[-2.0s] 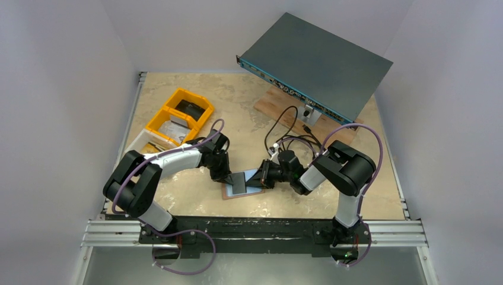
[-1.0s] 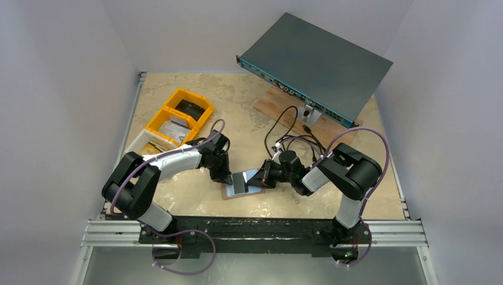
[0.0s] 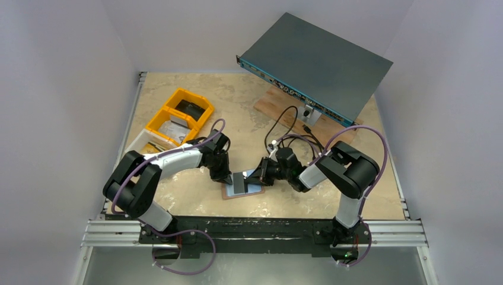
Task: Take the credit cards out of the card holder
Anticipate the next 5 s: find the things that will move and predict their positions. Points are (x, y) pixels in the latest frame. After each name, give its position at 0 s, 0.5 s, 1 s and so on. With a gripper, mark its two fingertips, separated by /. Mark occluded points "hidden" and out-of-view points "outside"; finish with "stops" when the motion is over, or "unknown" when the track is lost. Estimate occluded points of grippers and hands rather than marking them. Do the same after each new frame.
black credit card: (240, 183) (248, 181) (255, 179) (255, 173) (249, 166) (241, 162) (239, 159) (238, 157) (236, 154) (219, 138) (199, 118)
robot's left gripper: (231, 182)/(231, 182) (230, 182)/(231, 182) (226, 181)/(227, 181) (223, 166)/(235, 164) (218, 159)/(232, 156) (222, 155)/(234, 152) (225, 158)/(236, 155) (235, 157)/(237, 157) (235, 154)/(235, 154) (215, 125)/(216, 125) (194, 101)/(195, 100)
robot's right gripper: (245, 181)/(246, 181) (254, 178)/(255, 179) (260, 176)/(260, 176) (259, 172)/(260, 172) (254, 163)/(255, 163) (247, 159)/(247, 159) (244, 156)/(245, 157) (243, 155)/(244, 155) (242, 151)/(249, 156) (251, 150)/(264, 154) (257, 152)/(272, 155)

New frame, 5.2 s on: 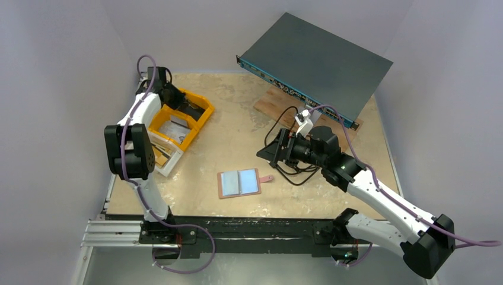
robot's left gripper: (189, 102)/(189, 102) (185, 102)/(191, 94) (184, 100)/(192, 91) (212, 128)/(223, 122) (208, 163)/(221, 159) (204, 172)/(217, 167) (201, 177)/(214, 171) (204, 178)/(215, 174) (216, 180)/(224, 177) (222, 184)/(229, 181) (223, 184)/(228, 182)
robot's right gripper: (258, 153)/(273, 155) (258, 153)/(273, 156) (258, 153)/(274, 155) (257, 153)/(274, 156) (243, 167)/(264, 167) (230, 180)/(248, 177) (231, 179)/(241, 177) (235, 181)/(237, 181) stops

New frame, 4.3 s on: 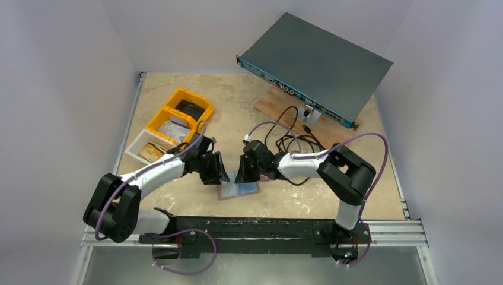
robot's left gripper: (221, 182)/(229, 180) (223, 184)/(229, 182) (223, 184)/(228, 182) (222, 184)/(228, 183) (223, 184)/(228, 183) (224, 184)/(227, 184) (225, 182)/(230, 181) (230, 183)/(232, 182) (229, 181)/(230, 181) (238, 178)/(244, 176) (246, 177)/(253, 175)
robot's right gripper: (236, 182)/(237, 182) (236, 182)/(237, 182) (236, 182)/(237, 182) (236, 182)/(237, 182) (236, 182)/(237, 182) (236, 182)/(237, 182) (236, 182)/(237, 182) (236, 182)/(237, 182) (235, 180)/(242, 180) (245, 170)/(253, 170) (255, 171)/(263, 172)

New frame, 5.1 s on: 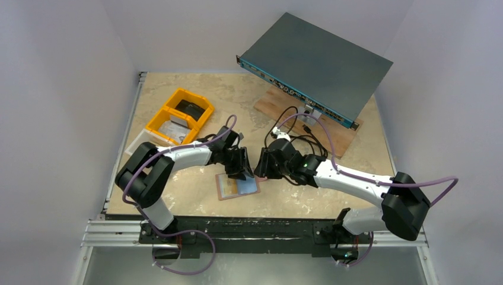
robot's left gripper: (246, 178)/(253, 176) (243, 173)/(251, 171) (227, 164)/(235, 161) (217, 178)/(221, 176) (222, 179)/(223, 178) stops
robot's right gripper: (255, 172)/(263, 172) (255, 172)/(263, 173) (248, 173)/(256, 172) (231, 182)/(238, 181) (233, 181)/(239, 181) (233, 181)/(239, 181) (234, 182)/(238, 183) (237, 185)/(238, 185) stops

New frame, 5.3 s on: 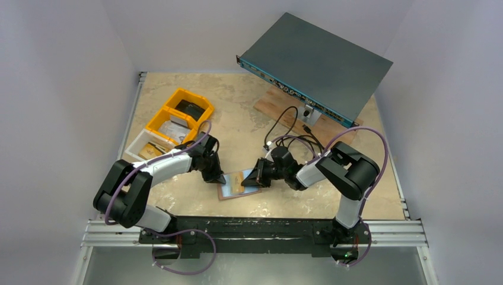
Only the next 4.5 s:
gold credit card: (237, 183) (239, 183) (239, 183) (244, 181) (247, 180) (249, 175) (246, 165) (242, 159) (240, 160) (238, 162)
robot's left gripper: (224, 182)/(224, 181) (224, 182)/(224, 181) (224, 181)/(224, 181) (224, 181)/(224, 181) (222, 181)/(223, 181) (218, 172)/(228, 169) (225, 165)/(238, 160) (234, 165)/(241, 161) (240, 161)/(241, 160) (232, 165)/(232, 165)
robot's right gripper: (242, 183)/(243, 184) (244, 183)/(245, 183) (244, 183)/(245, 183) (249, 181)/(250, 182) (253, 180)/(254, 180) (255, 177)/(256, 177) (249, 165)/(250, 166) (246, 160)/(246, 161) (247, 162)/(247, 163) (247, 156)/(255, 162)

